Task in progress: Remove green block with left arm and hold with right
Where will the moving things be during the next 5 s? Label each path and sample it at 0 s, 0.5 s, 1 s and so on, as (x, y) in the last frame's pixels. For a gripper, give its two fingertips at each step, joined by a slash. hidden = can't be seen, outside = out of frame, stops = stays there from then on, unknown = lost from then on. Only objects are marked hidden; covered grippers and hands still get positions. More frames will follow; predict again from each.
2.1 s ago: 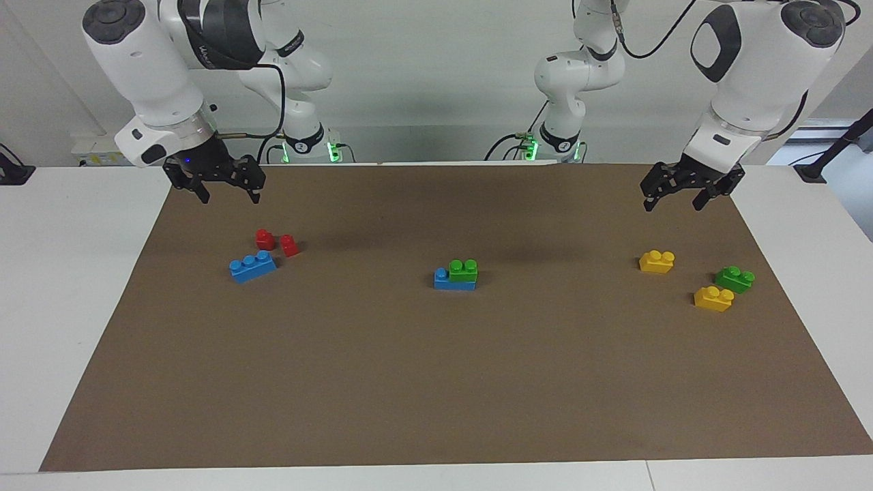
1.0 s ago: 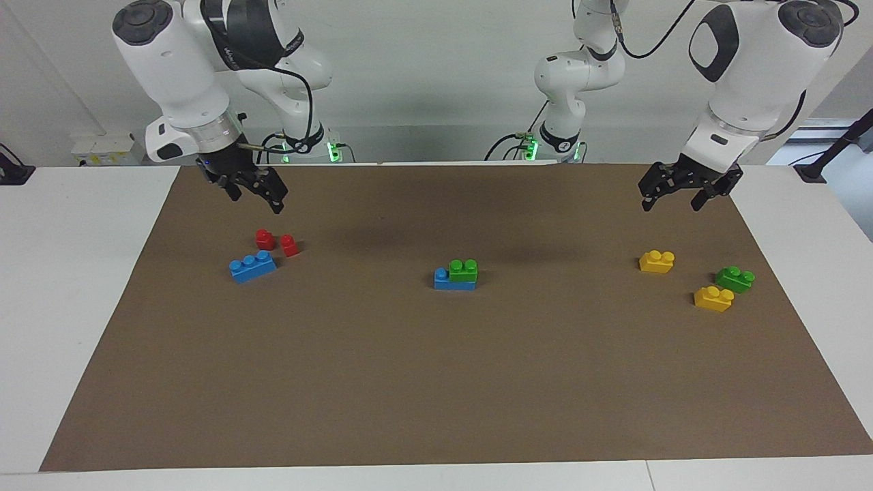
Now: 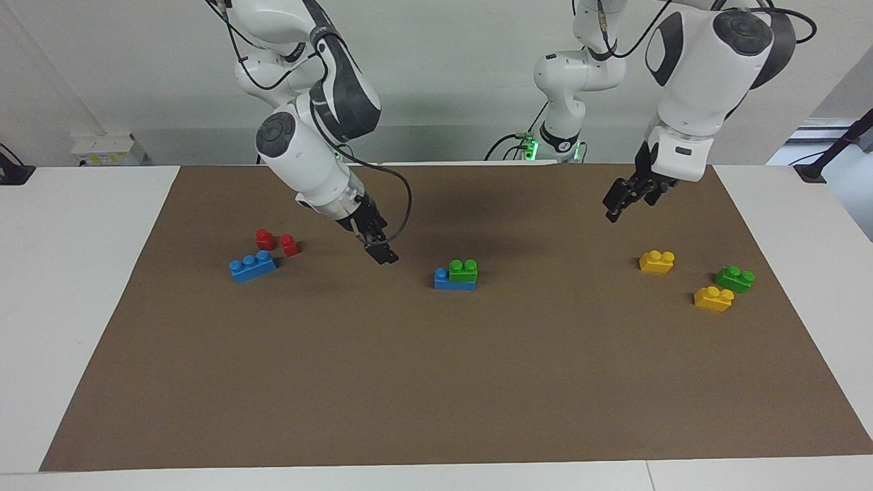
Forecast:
robot's left gripper: (612, 219)/(646, 202) (569, 230)/(580, 201) (534, 234)/(531, 203) (502, 252)/(495, 221) (482, 264)/(473, 233) (475, 275)/(465, 246) (476, 280)/(465, 251) (473, 285)/(462, 256) (472, 287)/(462, 258) (467, 286)/(460, 264) (465, 284)/(462, 273)
robot's right gripper: (386, 229)/(395, 261) (411, 245)/(415, 278) (427, 259)/(430, 290) (433, 265)/(436, 295) (443, 268)/(445, 296) (445, 278)/(446, 290) stops

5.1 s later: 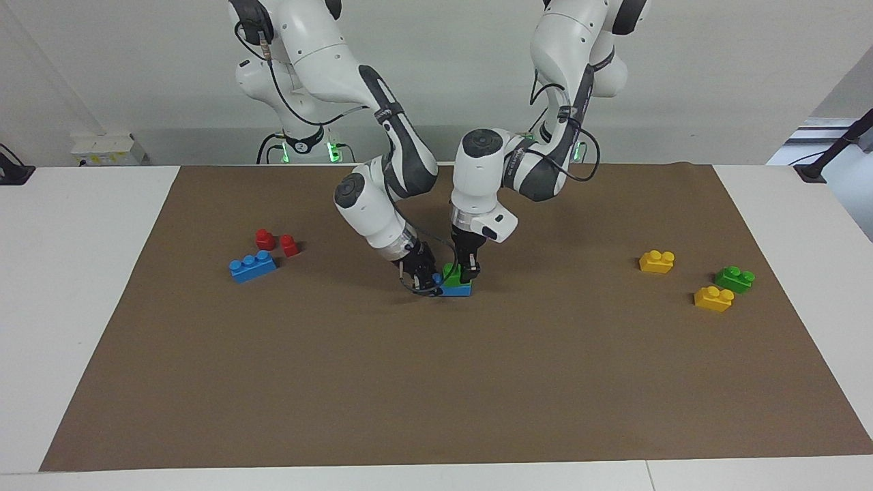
green block: (457, 274) (470, 269) (517, 264) (593, 267) (656, 273) (667, 293) (659, 307) (654, 314) stops
long blue block: (452, 285) (452, 286) (441, 288) (395, 292) (323, 290) (288, 290) (282, 293) stops
robot's left gripper: (465, 284)/(462, 273) (476, 276)/(472, 265) (523, 271)/(518, 259) (606, 277)/(601, 264) (675, 281)/(672, 269) (682, 304)/(682, 293) (669, 320)/(669, 308) (664, 324)/(664, 313) (673, 333)/(671, 306) (689, 329)/(692, 297) (682, 280)/(705, 256)
robot's right gripper: (440, 283)/(440, 294) (441, 284)/(441, 295) (434, 284)/(434, 296) (391, 293)/(392, 305) (309, 292)/(311, 304) (278, 290)/(279, 303) (270, 294)/(270, 306) (273, 295)/(274, 307) (274, 294)/(275, 308) (274, 269)/(277, 301) (233, 217)/(261, 233)

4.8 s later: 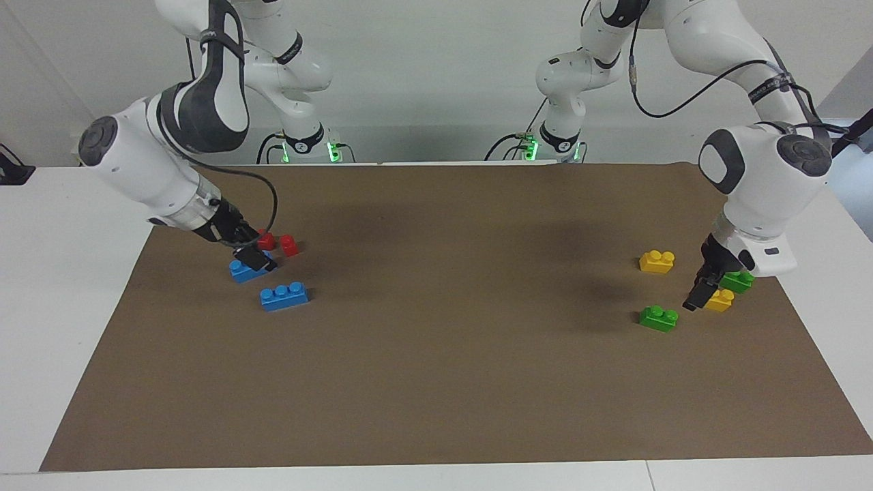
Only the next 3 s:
robot's left gripper: (692, 306)/(704, 277) (669, 256)/(702, 237) (657, 212)/(699, 202) (647, 204)/(690, 200) stops
robot's right gripper: (257, 240)/(272, 266) (212, 197)/(252, 202) (207, 197)/(252, 197) (199, 198)/(246, 198) (202, 190)/(248, 190) stops

